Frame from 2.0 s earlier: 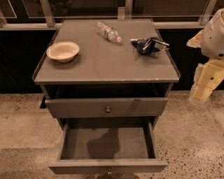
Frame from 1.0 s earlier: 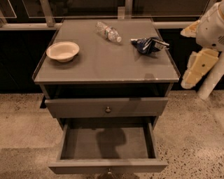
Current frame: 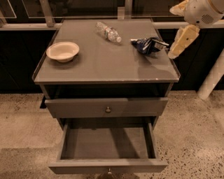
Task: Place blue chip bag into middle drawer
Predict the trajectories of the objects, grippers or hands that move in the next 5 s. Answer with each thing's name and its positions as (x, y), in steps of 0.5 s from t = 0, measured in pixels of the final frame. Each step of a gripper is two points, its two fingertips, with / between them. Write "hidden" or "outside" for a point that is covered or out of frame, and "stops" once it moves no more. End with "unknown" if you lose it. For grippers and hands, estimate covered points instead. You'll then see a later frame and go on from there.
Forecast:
blue chip bag: (149, 45) (149, 45) (149, 45) (149, 45) (149, 45) (148, 45) (147, 44) (148, 44) (153, 41) (159, 38) (175, 23)
robot gripper: (171, 56)/(170, 11) (171, 60)/(171, 18) (173, 63)/(172, 26) (166, 63)/(167, 29) (158, 63)/(160, 30) (152, 57)/(156, 35) (149, 51)/(155, 37) (151, 49)/(155, 38) (156, 46)/(160, 36) (162, 43)/(166, 32) (176, 29)/(182, 19)

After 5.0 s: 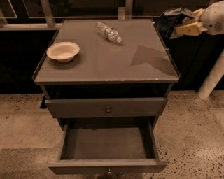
blue chip bag: (175, 23) (181, 18) (182, 22) (184, 32) (188, 50) (186, 54) (183, 69) (174, 97) (165, 113) (156, 120) (139, 135)
robot gripper: (176, 29)/(182, 19) (182, 25)/(188, 15) (183, 30)/(189, 20) (184, 41)/(191, 31) (187, 60)/(195, 50) (185, 64)/(193, 54) (182, 79)/(190, 69) (173, 106)/(180, 98) (165, 121)/(171, 112) (157, 127)/(163, 120) (141, 141)/(147, 135)

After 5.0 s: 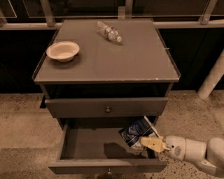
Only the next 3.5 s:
blue chip bag: (139, 135) (125, 143) (120, 146) (119, 147) (122, 147) (124, 147) stops
robot gripper: (141, 141)/(147, 135) (128, 148)/(132, 142) (122, 149)/(126, 144) (121, 149)/(125, 144) (124, 149)/(128, 144) (127, 148)/(131, 143) stops

